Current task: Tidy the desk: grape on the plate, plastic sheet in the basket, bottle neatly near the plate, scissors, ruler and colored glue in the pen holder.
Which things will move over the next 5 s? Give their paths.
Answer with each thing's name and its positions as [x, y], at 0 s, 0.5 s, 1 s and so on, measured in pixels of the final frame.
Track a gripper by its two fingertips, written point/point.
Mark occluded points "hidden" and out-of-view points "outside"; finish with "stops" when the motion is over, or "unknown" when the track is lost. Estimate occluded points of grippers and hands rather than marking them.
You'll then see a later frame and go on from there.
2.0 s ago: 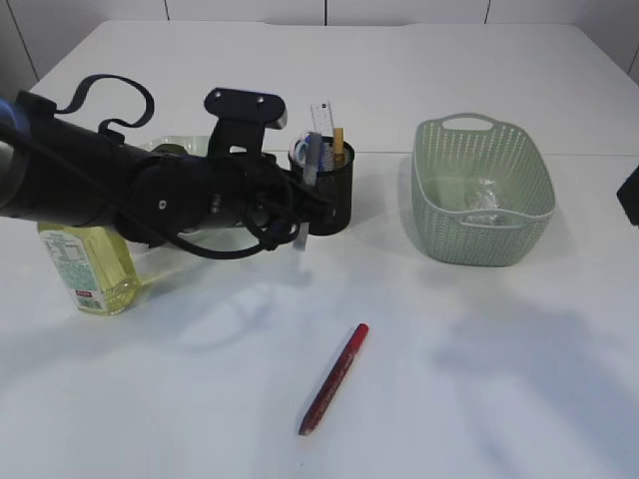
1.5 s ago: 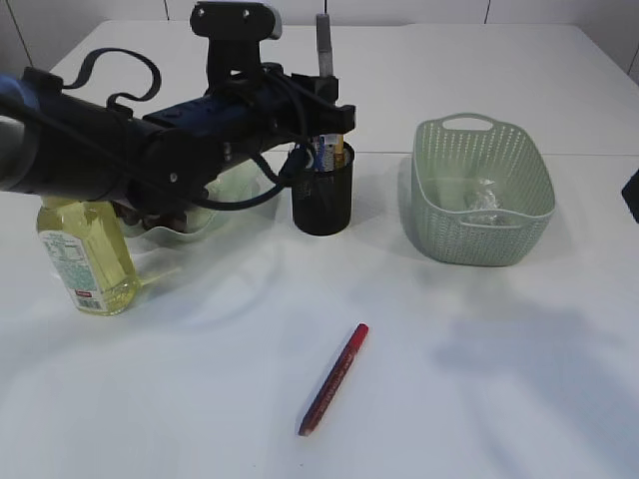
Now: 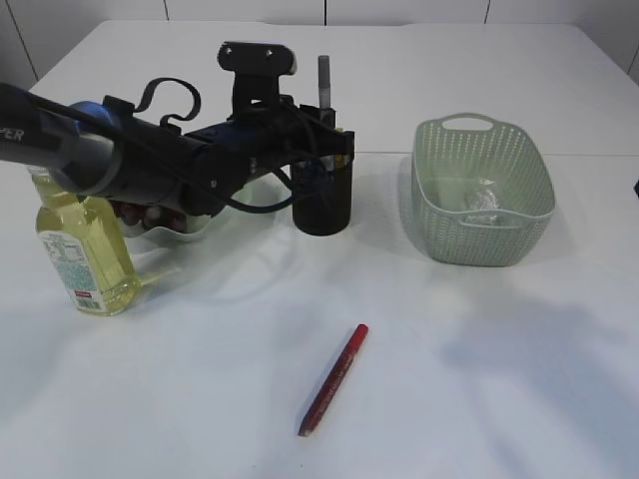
silver glitter glue pen: [326, 118] [324, 123] [322, 128] [324, 146] [327, 169] hidden hidden hidden hidden hidden hidden
robot's left gripper: [350, 127]/[356, 128] [343, 133]/[350, 134] [342, 133]/[351, 134] [332, 144]/[358, 148] [327, 136]/[353, 140] [342, 269]/[370, 283] [324, 337]/[351, 352] [341, 361]/[367, 376] [342, 386]/[368, 402] [342, 391]/[366, 407] [351, 397]/[356, 400]

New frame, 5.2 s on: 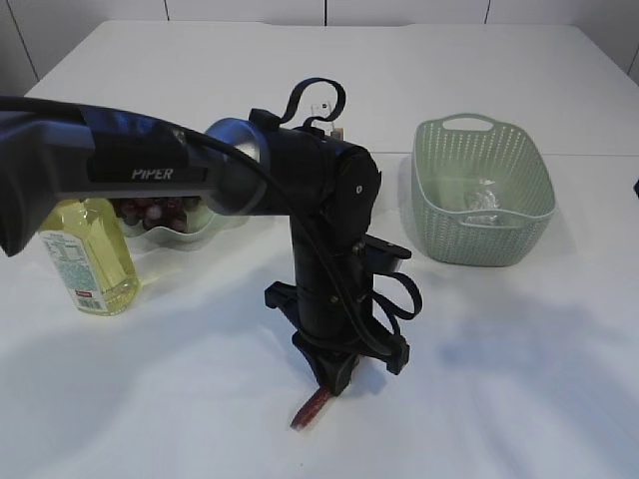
red glitter glue pen: [335, 382] [345, 325] [354, 267] [337, 174] [307, 69] [324, 104] [322, 126] [316, 122] [323, 116] [325, 124] [327, 146]
robot's left gripper: [351, 397]/[356, 400] [364, 364]/[369, 366] [361, 316]/[366, 318] [383, 175]/[388, 176] [335, 84]/[340, 84] [351, 124]/[355, 124] [344, 134]/[349, 134] [338, 131]/[343, 132] [346, 122]/[353, 122] [349, 136]/[356, 136] [347, 134]/[364, 136]

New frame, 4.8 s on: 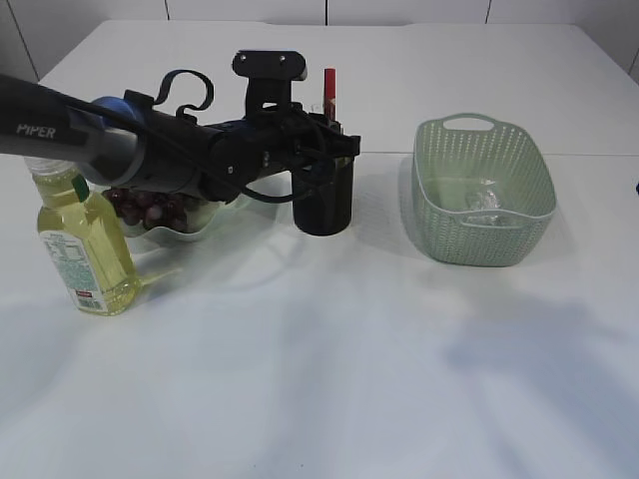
red glitter glue pen: [329, 129] [323, 182] stops
robot's left gripper: [350, 136]/[360, 137] [344, 129]/[366, 131] [303, 72]/[347, 76] [199, 9]/[261, 15] outside outside outside stops
robot's right gripper: outside outside outside [627, 207]/outside outside stops

